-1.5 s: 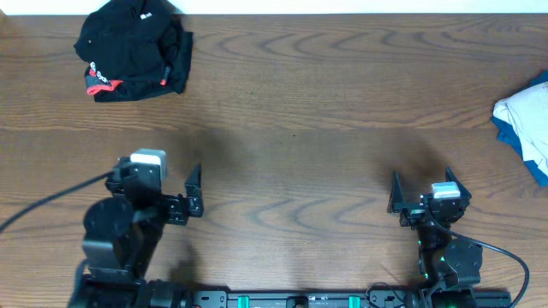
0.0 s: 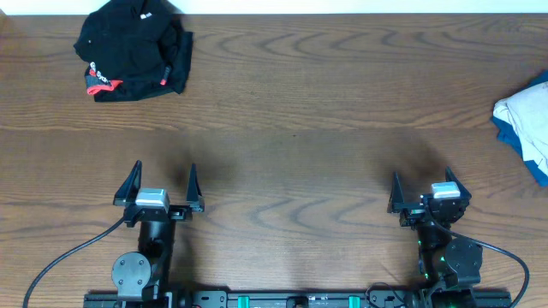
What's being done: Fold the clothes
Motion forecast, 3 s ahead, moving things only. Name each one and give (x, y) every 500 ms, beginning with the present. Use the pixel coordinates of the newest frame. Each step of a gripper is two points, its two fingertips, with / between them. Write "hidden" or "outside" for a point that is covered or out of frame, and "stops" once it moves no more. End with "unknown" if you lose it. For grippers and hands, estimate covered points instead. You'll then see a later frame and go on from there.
robot's left gripper: (141, 161)/(191, 162) (142, 161)/(191, 162) (148, 172)/(194, 172) stops

